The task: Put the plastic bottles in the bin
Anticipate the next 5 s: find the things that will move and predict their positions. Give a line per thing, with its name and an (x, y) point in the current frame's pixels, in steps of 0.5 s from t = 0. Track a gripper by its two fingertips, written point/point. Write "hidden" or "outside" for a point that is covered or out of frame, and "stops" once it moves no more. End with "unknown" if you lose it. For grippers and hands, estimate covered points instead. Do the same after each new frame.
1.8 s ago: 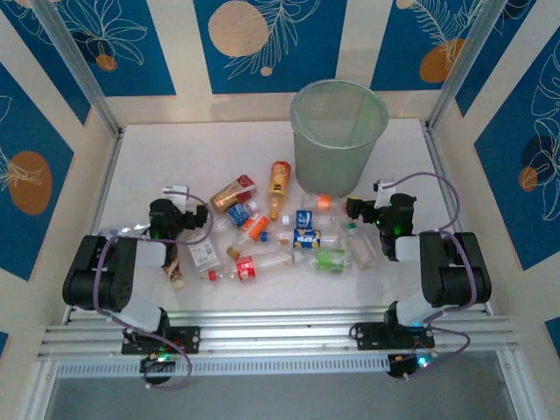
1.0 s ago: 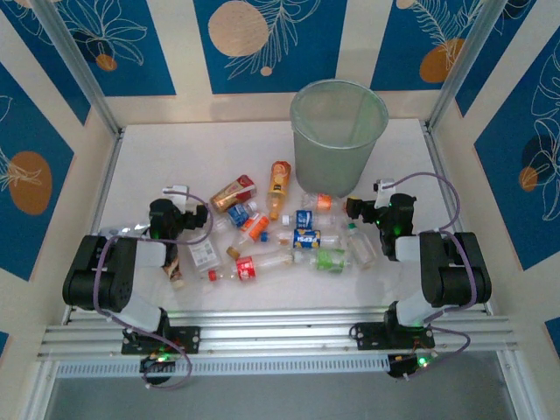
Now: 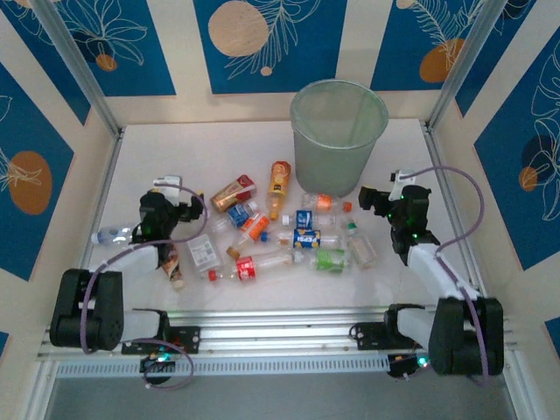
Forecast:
clear bottle with green cap: (361, 248) (361, 248) (361, 248) (361, 248) (367, 245) (375, 241) (376, 241) (375, 242) (365, 197) (354, 152) (345, 116)
robot's left gripper: (165, 190)/(196, 193) (183, 176)/(214, 180) (188, 169)/(218, 171) (188, 169)/(218, 170) (185, 168)/(216, 169) (184, 167)/(214, 168) (181, 167)/(212, 167) stops
robot's right gripper: (367, 188)/(397, 190) (375, 217)/(403, 233) (353, 236)/(384, 249) (352, 244)/(384, 254) (355, 240)/(385, 252) (365, 232)/(391, 246) (360, 235)/(386, 248) (367, 237)/(383, 245) (374, 208)/(391, 216) (368, 129)/(389, 134) (331, 93)/(351, 94)

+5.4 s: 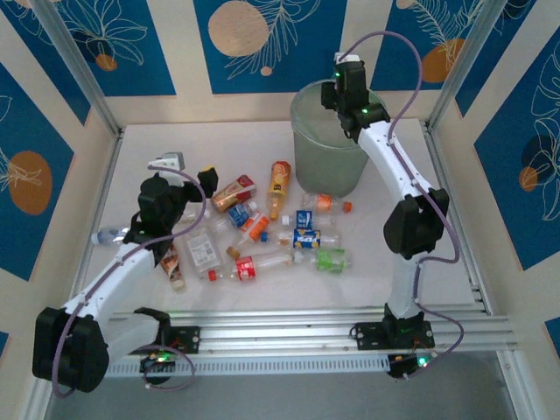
clear bottle with green cap: (339, 108) (335, 126) (332, 142) (329, 157) stops
robot's left gripper: (180, 168)/(211, 167) (179, 169)/(210, 168) (178, 172)/(209, 171) (180, 168)/(211, 166) (193, 173)/(223, 173) (194, 175)/(223, 174) (213, 198)/(242, 204) (215, 205)/(243, 212) stops
robot's right gripper: (330, 87)/(349, 87) (326, 114)/(344, 113) (322, 122)/(347, 120) (314, 112)/(346, 109) (327, 120)/(363, 122) (330, 204)/(361, 206) (323, 237)/(357, 243) (324, 248)/(352, 268) (324, 247)/(346, 272) (326, 246)/(347, 270) (331, 250)/(350, 274)

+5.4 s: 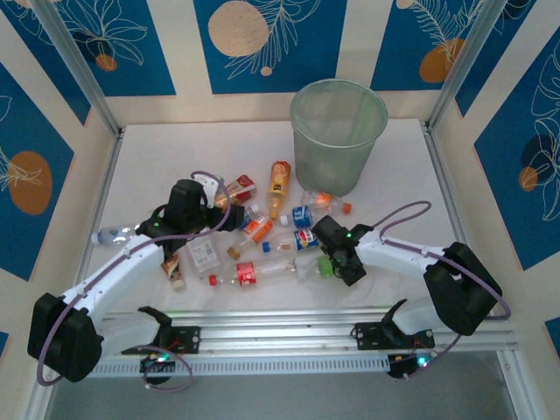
green-label bottle: (324, 267) (332, 266) (340, 265) (346, 243) (344, 174) (338, 105) (340, 104) (338, 126) (337, 142) (337, 154) (337, 163)
blue-label bottle with white cap: (308, 215) (311, 220) (314, 224) stops
robot's left gripper: (212, 203)/(240, 210) (212, 204)/(240, 210) (228, 215)/(255, 229) (235, 240)/(258, 260) (238, 245)/(260, 266) (238, 243)/(260, 266) (236, 240)/(259, 263) (235, 239)/(259, 262) (239, 238)/(261, 262) (248, 246)/(263, 269) (257, 257)/(268, 279)
robot's right gripper: (334, 252)/(350, 273) (349, 251)/(359, 264) (355, 249)/(365, 262) (355, 230)/(367, 242) (338, 135)/(356, 141) (334, 50)/(353, 54) (338, 80)/(354, 81) (338, 105)/(353, 104) (329, 112)/(357, 108) (321, 94)/(356, 90) (335, 106)/(373, 109)

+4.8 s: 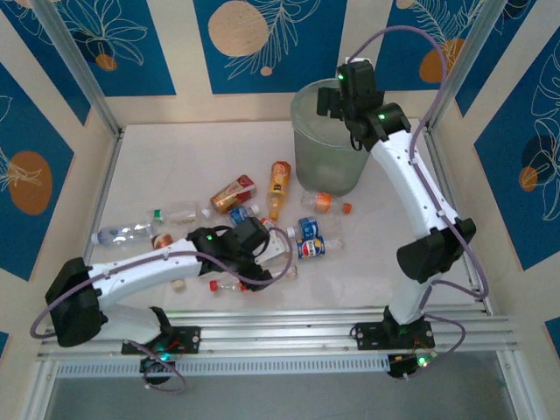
red-label cola bottle: (256, 277) (256, 277) (256, 277) (255, 275) (258, 270) (261, 266) (279, 224) (315, 146) (325, 85) (325, 88) (325, 92)
robot's left gripper: (256, 257)/(267, 278) (257, 261)/(268, 283) (255, 263)/(265, 284) (254, 263)/(264, 285) (257, 266)/(264, 281) (264, 255)/(271, 270) (275, 212)/(285, 228) (305, 129)/(317, 144) (311, 65)/(327, 76) (317, 68)/(332, 73) (318, 85)/(335, 89)
robot's right gripper: (329, 96)/(367, 98) (342, 117)/(380, 122) (343, 126)/(381, 131) (345, 126)/(384, 132) (347, 126)/(385, 132) (347, 129)/(386, 136) (356, 133)/(395, 141) (379, 135)/(419, 147) (374, 138)/(412, 149) (365, 136)/(402, 146) (363, 137)/(400, 147)

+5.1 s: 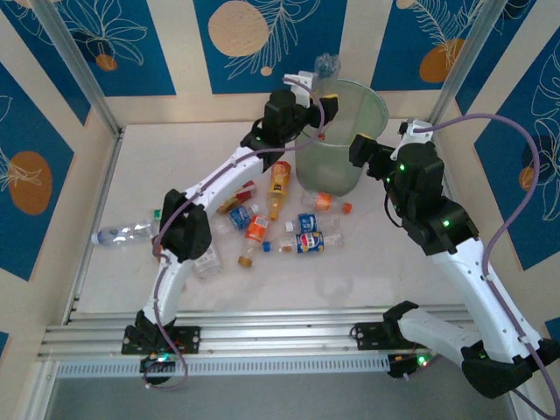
red-label cola bottle: (325, 93) (321, 113) (317, 133) (314, 150) stops
Pepsi bottle with blue cap: (305, 242) (305, 242) (305, 242) (305, 242) (305, 242) (305, 242) (308, 247) (313, 257) (322, 254) (338, 233) (357, 190)
blue-label bottle with white cap: (314, 223) (314, 223) (314, 223) (314, 223) (314, 223) (314, 223) (314, 223) (314, 223) (315, 227) (316, 235) (318, 243)
robot's left gripper: (317, 92)/(334, 96) (308, 85)/(334, 91) (295, 73)/(327, 80) (222, 98)/(260, 102) (188, 177)/(223, 176) (191, 192)/(225, 191) (196, 194)/(229, 194) (197, 194)/(230, 194) (197, 194)/(230, 194) (198, 195)/(231, 195) (229, 195)/(257, 205)
robot's right gripper: (363, 137)/(400, 147) (359, 137)/(396, 147) (359, 137)/(396, 146) (322, 167)/(361, 167) (308, 222)/(338, 228) (309, 232)/(336, 250) (305, 234)/(330, 254) (316, 245)/(337, 265) (328, 253)/(342, 266) (345, 225)/(360, 235) (356, 162)/(375, 168)

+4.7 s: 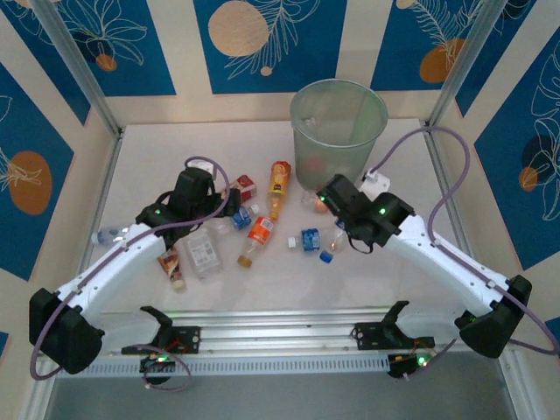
Pepsi bottle with blue cap: (345, 224) (365, 168) (353, 114) (349, 99) (350, 111) (352, 122) (349, 129) (346, 135) stops
robot's left gripper: (200, 194)/(233, 195) (262, 210)/(284, 233) (289, 226)/(303, 256) (288, 223)/(304, 252) (285, 220)/(302, 248) (283, 218)/(300, 246) (282, 217)/(299, 244) (278, 212)/(298, 240) (250, 201)/(277, 220) (235, 210)/(263, 222) (232, 212)/(259, 223)
robot's right gripper: (348, 200)/(364, 209) (366, 139)/(385, 146) (357, 80)/(378, 84) (337, 57)/(355, 58) (339, 94)/(357, 93) (346, 107)/(366, 107) (349, 110)/(377, 113) (353, 101)/(383, 105) (337, 103)/(376, 107) (329, 189)/(363, 200) (319, 228)/(344, 251)

